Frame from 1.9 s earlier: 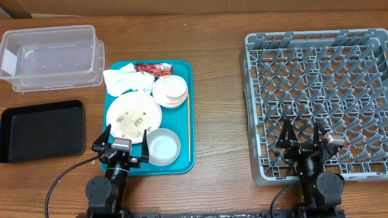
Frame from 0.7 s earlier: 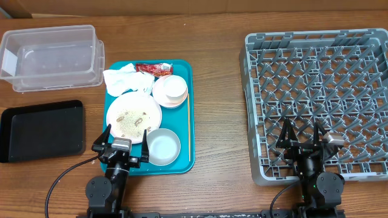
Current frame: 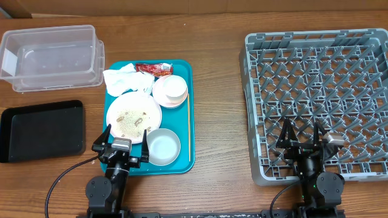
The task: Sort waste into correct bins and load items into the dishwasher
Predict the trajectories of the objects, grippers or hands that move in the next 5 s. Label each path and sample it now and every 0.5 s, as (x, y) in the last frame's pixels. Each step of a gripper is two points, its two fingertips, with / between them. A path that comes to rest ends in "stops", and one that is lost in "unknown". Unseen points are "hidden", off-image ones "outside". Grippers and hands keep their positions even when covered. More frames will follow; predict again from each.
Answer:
robot's left gripper: (112, 125)/(145, 131) (112, 125)/(145, 131) (112, 125)/(145, 131) (112, 125)/(145, 131) (149, 131)/(172, 148) (155, 132)/(174, 155) (146, 126)/(170, 133) (134, 144)/(162, 138) (125, 133)/(153, 122) (134, 125)/(155, 116) (131, 115)/(151, 109)

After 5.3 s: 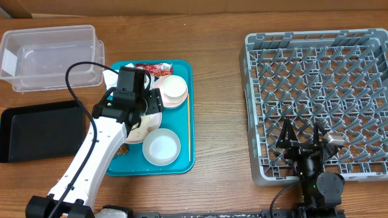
large crumpled white napkin: (120, 79) hidden (120, 79) (120, 79) hidden hidden (118, 59) (81, 23) (70, 43) (59, 64) (54, 72)
small crumpled white napkin: (141, 82) hidden (141, 82) (141, 82) (137, 78) (130, 71) (123, 64) (85, 25) hidden hidden hidden
robot's left gripper: (137, 102)/(158, 98) (120, 86)/(149, 77) (119, 80)/(146, 72) (127, 86)/(148, 79) (135, 88)/(141, 87) (133, 86)/(133, 86) (105, 55)/(106, 55) (64, 24)/(64, 24) (40, 54)/(63, 41) (87, 20)/(116, 10) (124, 51)/(150, 41)

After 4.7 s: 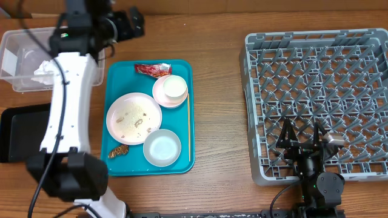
red snack wrapper: (154, 70) (154, 70) (154, 69) (155, 63) (126, 26) (73, 28) (65, 41) (68, 55) stops
robot's left gripper: (115, 29)/(144, 21) (129, 64)/(152, 51) (136, 75)/(152, 61) (144, 62)/(144, 62) (113, 6)/(113, 6) (44, 16)/(45, 15) (31, 58)/(53, 37) (22, 28)/outside (18, 69)/(48, 37) (53, 134)/(76, 99) (92, 164)/(107, 137)

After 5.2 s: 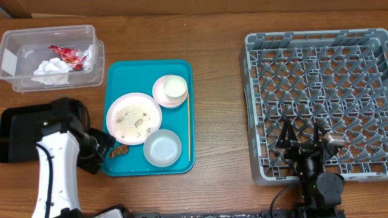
brown food scrap: (119, 151) (120, 151) (121, 152) (122, 153) (119, 155) (96, 135) hidden hidden hidden (47, 118) (47, 118)
robot's left gripper: (101, 166)/(112, 147) (104, 167)/(117, 144) (109, 162)/(119, 145) (111, 158)/(117, 148) (112, 154)/(113, 152) (94, 130)/(95, 128) (43, 127)/(43, 116) (58, 131)/(59, 99) (118, 108)/(125, 102) (143, 129)/(143, 129) (145, 133)/(146, 133)

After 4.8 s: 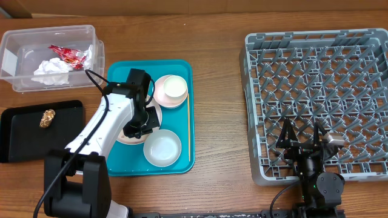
large pink plate: (134, 118) (134, 118) (134, 118) (134, 118) (133, 118) (131, 118) (126, 132) (123, 128) (113, 112) (92, 111) (70, 111)
pale grey bowl: (162, 147) (162, 147) (166, 150) (168, 153) stops
leftover rice with crumbs: (132, 122) (132, 122) hidden hidden (132, 122) hidden (126, 138) (123, 135) (113, 121) (93, 124) (72, 127)
robot's left gripper: (147, 132)/(147, 132) (136, 130)/(136, 130) (151, 135)/(151, 135) (162, 126)/(162, 126) (148, 126)/(163, 123) (150, 131)/(159, 129) (154, 130)/(154, 130) (149, 125)/(149, 125) (141, 101)/(141, 101) (118, 88)/(118, 88) (83, 84)/(83, 84)

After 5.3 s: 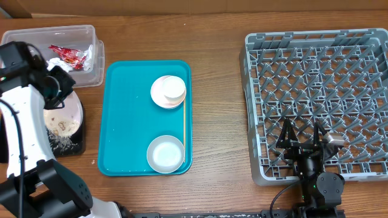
large pink plate: (58, 110) (51, 107) (44, 104) (36, 100) (32, 99) (36, 101) (60, 107) (95, 116) (130, 125) (123, 124) (131, 126)
leftover rice with crumbs: (59, 128) (56, 131) (53, 133) (52, 135) stops
robot's left gripper: (70, 88)/(70, 88) (54, 90)/(54, 90) (41, 87)/(41, 87) (24, 92)/(24, 92) (25, 89)/(25, 89) (28, 93)/(28, 93) (43, 80)/(43, 80) (96, 94)/(96, 94) (142, 116)/(142, 116) (136, 111)/(137, 111) (136, 109)/(145, 106)

